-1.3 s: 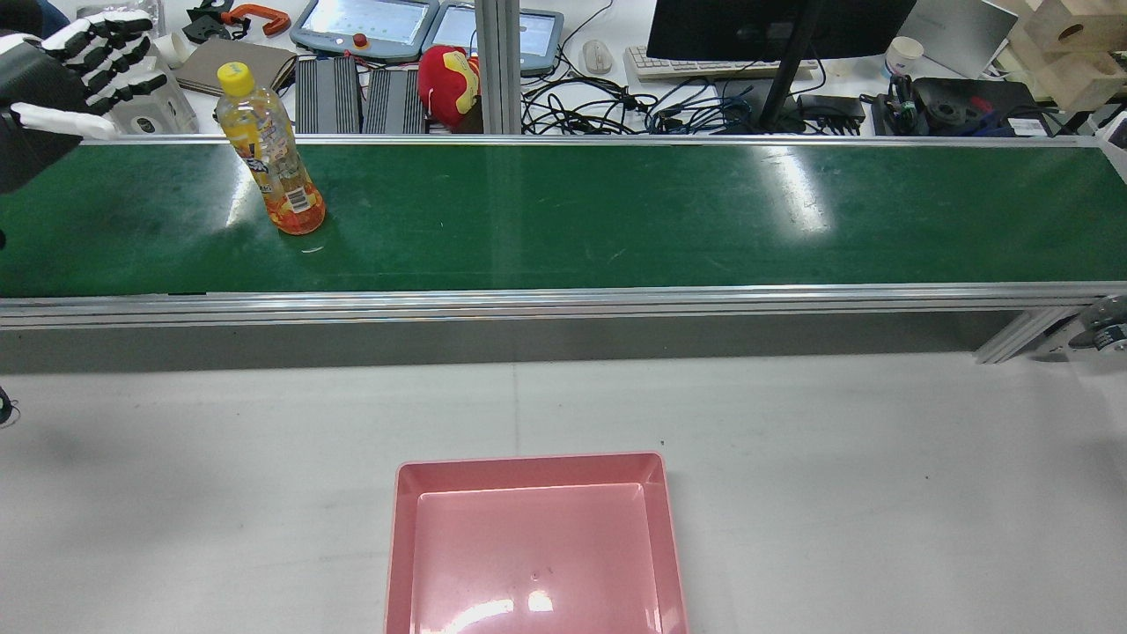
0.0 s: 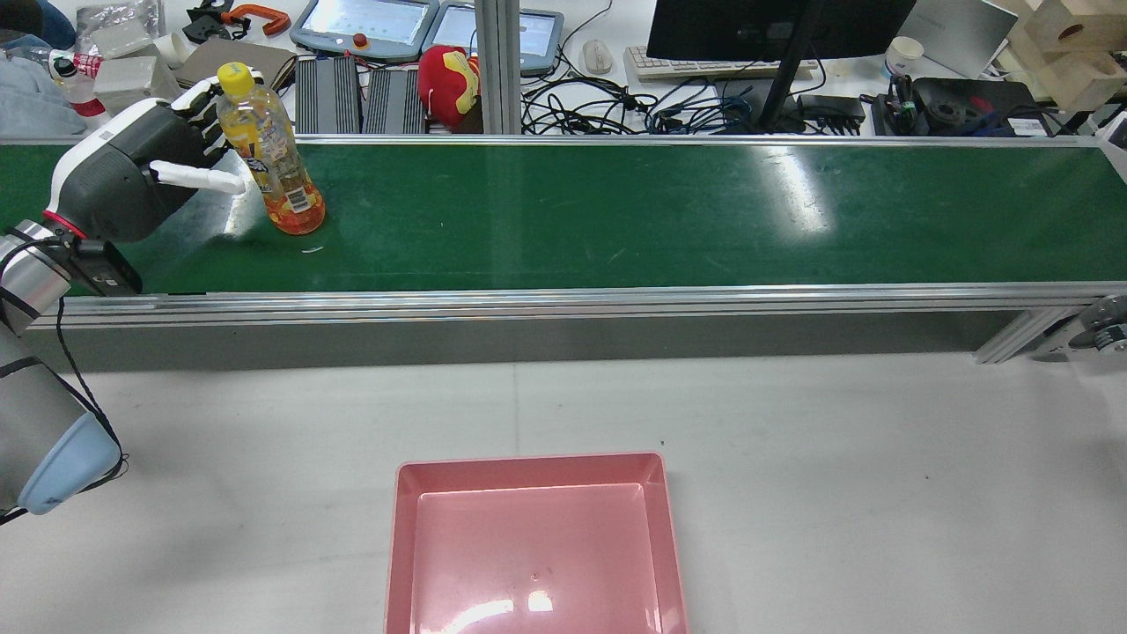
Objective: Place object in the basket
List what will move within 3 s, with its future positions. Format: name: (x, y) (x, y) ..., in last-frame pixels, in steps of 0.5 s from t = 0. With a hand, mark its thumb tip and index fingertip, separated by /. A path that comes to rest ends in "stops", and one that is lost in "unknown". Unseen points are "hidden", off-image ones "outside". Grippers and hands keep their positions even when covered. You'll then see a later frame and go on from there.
orange drink bottle with yellow cap: (271, 151) (275, 151) (271, 155) (277, 151) (350, 231) (448, 349) (545, 467)
five-fingered robot hand: (243, 187)/(257, 77) (300, 173)/(316, 84) (301, 171)/(317, 115) (304, 173)/(321, 125) (385, 265)/(405, 191) (493, 397)/(514, 288) (602, 530)/(623, 385)

